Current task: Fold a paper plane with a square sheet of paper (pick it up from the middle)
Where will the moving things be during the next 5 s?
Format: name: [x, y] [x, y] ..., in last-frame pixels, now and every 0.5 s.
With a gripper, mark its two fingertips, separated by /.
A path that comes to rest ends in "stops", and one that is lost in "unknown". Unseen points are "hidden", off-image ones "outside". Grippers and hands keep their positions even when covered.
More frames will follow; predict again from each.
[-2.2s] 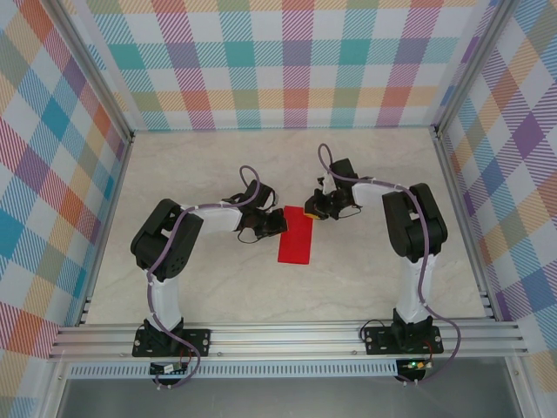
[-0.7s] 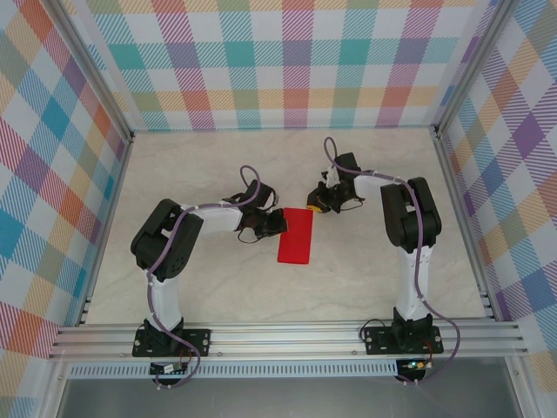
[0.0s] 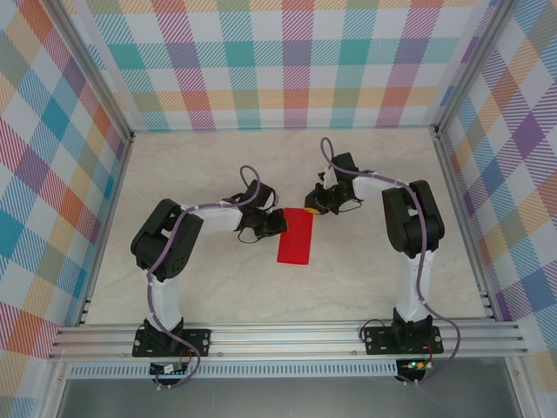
robot's left gripper: [286, 231]/[286, 231] [286, 231]/[286, 231] [286, 231]/[286, 231] [286, 231]/[286, 231] [285, 231]/[286, 231] [285, 231]/[285, 231] [285, 231]/[285, 231] [285, 231]/[285, 231] [285, 232]/[285, 232] [276, 225]/[287, 222] [272, 229]/[285, 222]
robot's right gripper: [304, 208]/[306, 209] [306, 212]/[307, 213] [304, 228]/[305, 229] [304, 231]/[306, 233] [303, 235]/[304, 236] [301, 246]/[302, 247] [300, 256]/[302, 257] [299, 258]/[301, 259] [300, 263]/[302, 264] [303, 240]/[310, 242] [305, 233]/[314, 236]

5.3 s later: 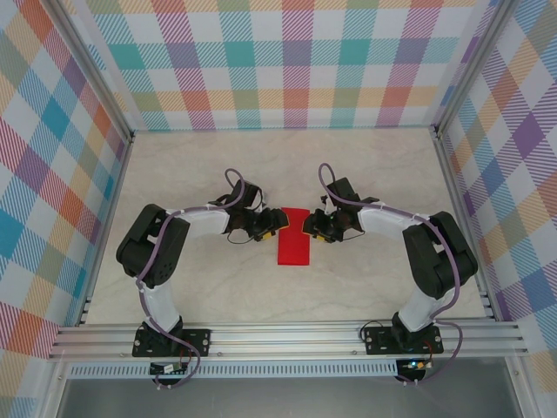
robot's left gripper: [275, 232]/[287, 225] [277, 233]/[289, 226] [280, 232]/[290, 225] [282, 233]/[291, 227] [285, 231]/[291, 227] [288, 226]/[298, 219] [289, 227]/[297, 222] [289, 233]/[293, 229] [292, 231]/[294, 230] stops
robot's right gripper: [304, 232]/[313, 236] [305, 235]/[314, 239] [307, 239]/[315, 243] [307, 236]/[317, 240] [305, 242]/[321, 242] [307, 241]/[326, 237] [304, 244]/[322, 240] [279, 261]/[297, 251] [273, 267]/[292, 253] [278, 262]/[294, 250] [285, 256]/[293, 251]

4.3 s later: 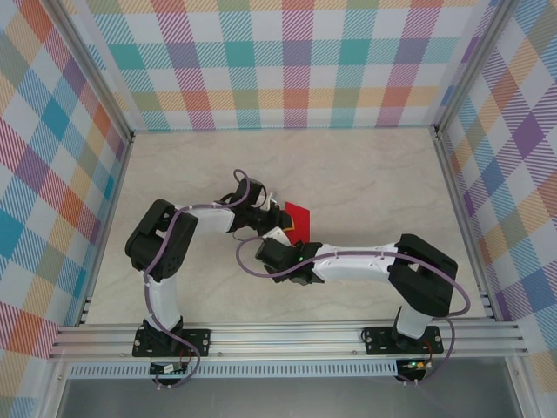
robot's left gripper: [293, 230]/[295, 228] [293, 229]/[295, 227] [292, 231]/[294, 229] [290, 231]/[293, 229] [278, 227]/[287, 222] [273, 227]/[284, 221] [273, 233]/[283, 229] [277, 240]/[285, 236] [280, 242]/[288, 239] [285, 242]/[291, 239] [291, 234]/[294, 232]
robot's right gripper: [275, 266]/[294, 252] [283, 258]/[294, 250] [286, 255]/[291, 251] [286, 253]/[286, 253] [293, 251]/[293, 251] [296, 243]/[296, 243] [302, 242]/[303, 242] [304, 241]/[304, 241] stops

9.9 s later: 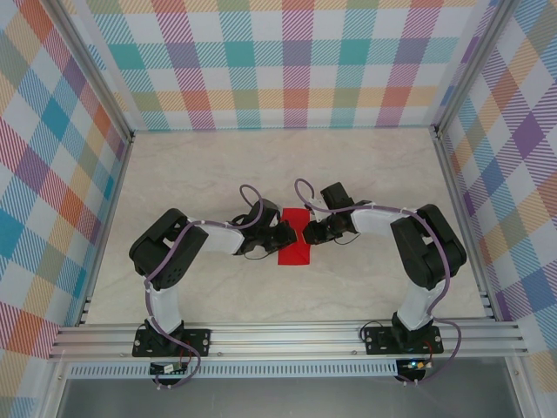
robot's right gripper: [305, 238]/[309, 237] [304, 230]/[312, 229] [302, 239]/[306, 240] [296, 247]/[298, 247] [295, 257]/[297, 258] [296, 259]/[298, 260] [298, 264]/[300, 265] [299, 262]/[301, 263] [300, 266]/[301, 267] [302, 266]/[304, 267] [297, 260]/[299, 261]

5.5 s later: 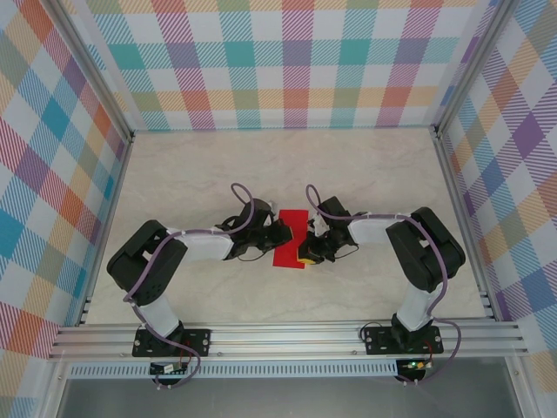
robot's left gripper: [292, 237]/[292, 237] [293, 245]/[293, 245] [291, 243]/[291, 243] [287, 240]/[287, 240] [281, 235]/[282, 235] [277, 232]/[277, 232] [282, 228]/[282, 228] [285, 238]/[285, 238] stops
robot's right gripper: [298, 260]/[299, 261] [298, 260]/[299, 261] [299, 261]/[299, 261] [299, 261]/[299, 261] [299, 261]/[299, 261] [299, 261]/[299, 261] [298, 260]/[299, 261] [298, 260]/[299, 260] [288, 253]/[290, 254] [294, 261]/[296, 262] [299, 268]/[301, 269]

